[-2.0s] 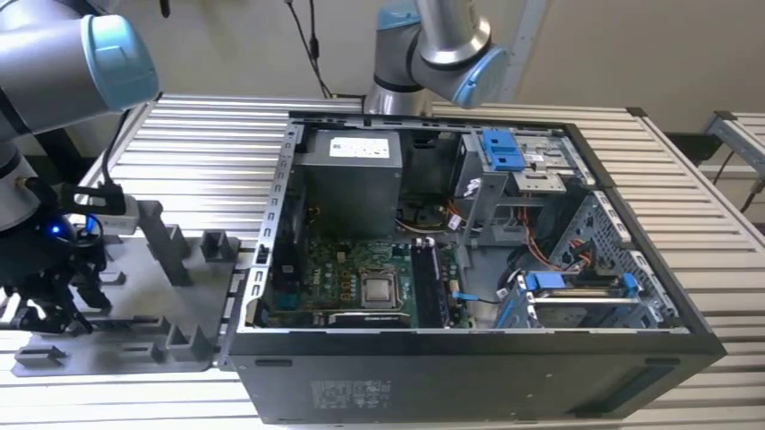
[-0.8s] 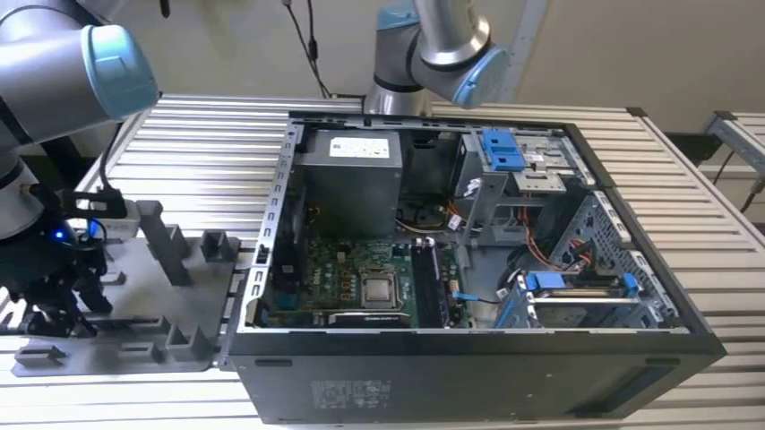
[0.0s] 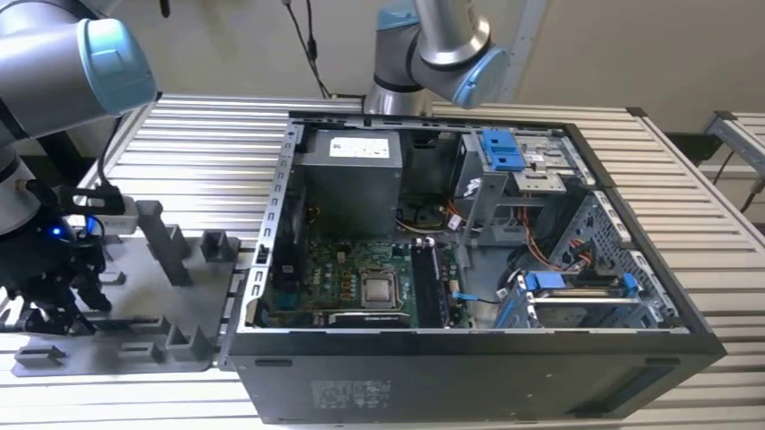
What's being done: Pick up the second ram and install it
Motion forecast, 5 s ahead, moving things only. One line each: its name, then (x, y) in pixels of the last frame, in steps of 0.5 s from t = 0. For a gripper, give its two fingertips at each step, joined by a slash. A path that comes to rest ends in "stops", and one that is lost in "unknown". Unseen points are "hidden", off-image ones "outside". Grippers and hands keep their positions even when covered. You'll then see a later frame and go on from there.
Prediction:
gripper: (98, 315)/(85, 340) (98, 315)/(86, 339) (96, 319)/(87, 336) (96, 320)/(88, 335) (95, 322)/(89, 333) (93, 326)/(91, 329) (93, 326)/(91, 329) (93, 326)/(91, 329) (93, 326)/(91, 329) (89, 323)/(88, 325) (86, 319)/(84, 322)

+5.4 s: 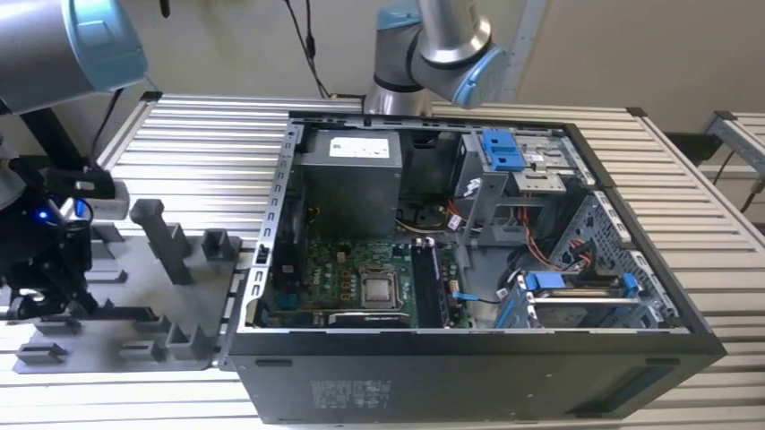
RAM stick: (97, 313) (93, 309) (90, 305) (86, 301) (82, 297) (78, 293) (75, 289) (72, 285) (68, 282) (65, 279) (62, 276)
gripper: (84, 317)/(83, 319) (80, 313)/(79, 315) (76, 309)/(74, 311) (72, 305)/(70, 307) (67, 300)/(66, 302) (63, 296)/(62, 299) (60, 293)/(59, 295) (56, 289)/(55, 291) (53, 286)/(52, 288) (50, 283)/(49, 285) (47, 279)/(45, 282)

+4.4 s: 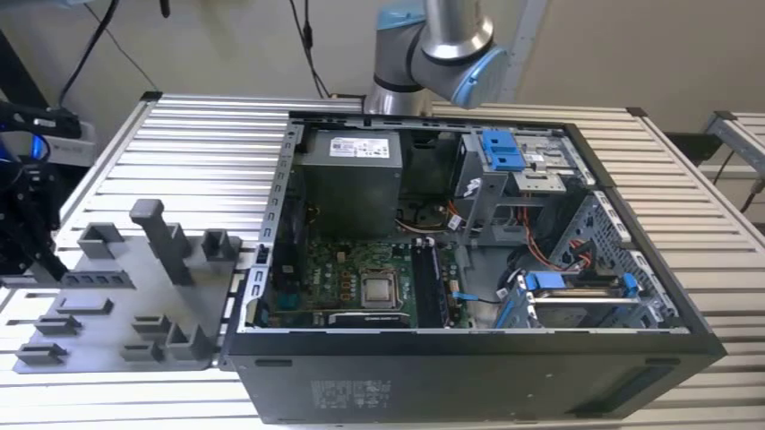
RAM stick: (66, 279) (63, 276) (59, 272) (55, 269) (51, 264) (48, 259) (44, 255) (40, 250) (36, 245) (32, 240) (28, 236)
gripper: (51, 283)/(49, 286) (48, 280)/(46, 283) (44, 276)/(43, 279) (41, 272)/(39, 275) (37, 266)/(35, 269) (32, 261)/(30, 264) (29, 257)/(27, 260) (25, 253)/(23, 255) (20, 248)/(18, 250) (14, 242)/(12, 245) (9, 237)/(7, 239)

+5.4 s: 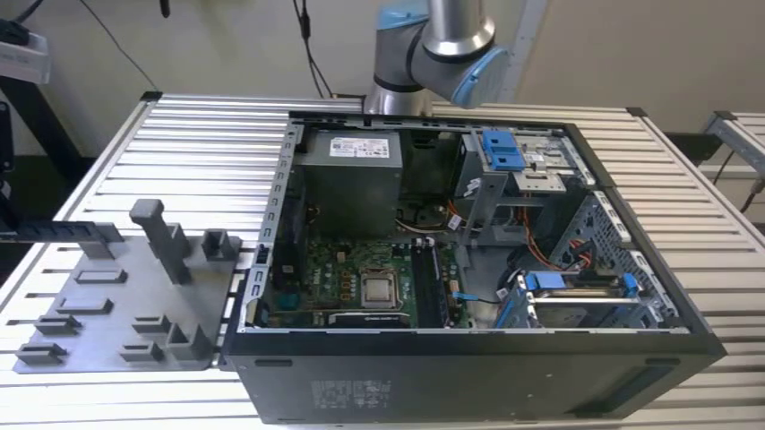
RAM stick: (24, 232) (19, 227) (14, 222) (10, 219) (4, 213) (1, 207) (0, 201) (0, 195) (0, 189) stops
gripper: (5, 233)/(3, 236) (1, 228)/outside outside outside outside outside outside outside outside stops

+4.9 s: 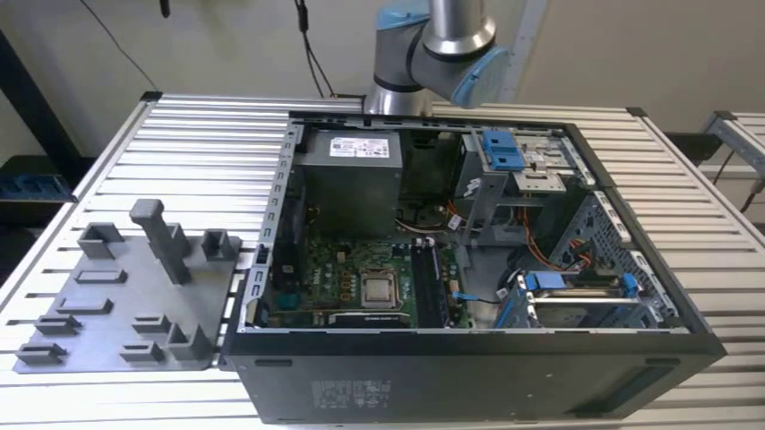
RAM stick: (0, 186) (4, 187) (7, 187) (12, 187) (22, 184) (35, 183) (47, 182) (61, 182) (75, 182) (89, 182) (103, 182)
gripper: outside outside outside outside outside (17, 181)/(15, 183) (30, 181)/(28, 183) (45, 181)/(43, 183) (59, 180)/(57, 183) (74, 180)/(72, 183) (89, 180)/(88, 182)

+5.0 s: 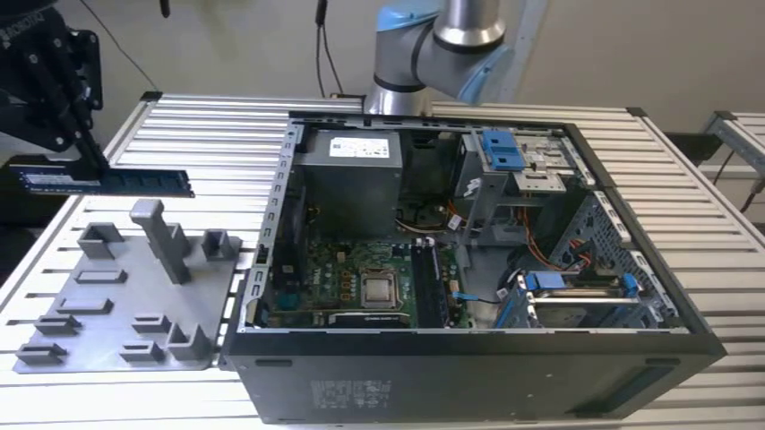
RAM stick: (103, 182) (118, 182) (132, 182) (148, 182) (165, 182) (181, 182) (196, 182) (211, 182) (225, 182) (242, 182) (259, 183)
gripper: (89, 180)/(88, 182) (105, 180)/(104, 182) (120, 180)/(119, 182) (137, 180)/(136, 182) (153, 179)/(152, 182) (170, 179)/(169, 182) (187, 179)/(186, 181) (203, 179)/(202, 181) (219, 179)/(218, 181) (235, 178)/(234, 181) (250, 178)/(250, 181)

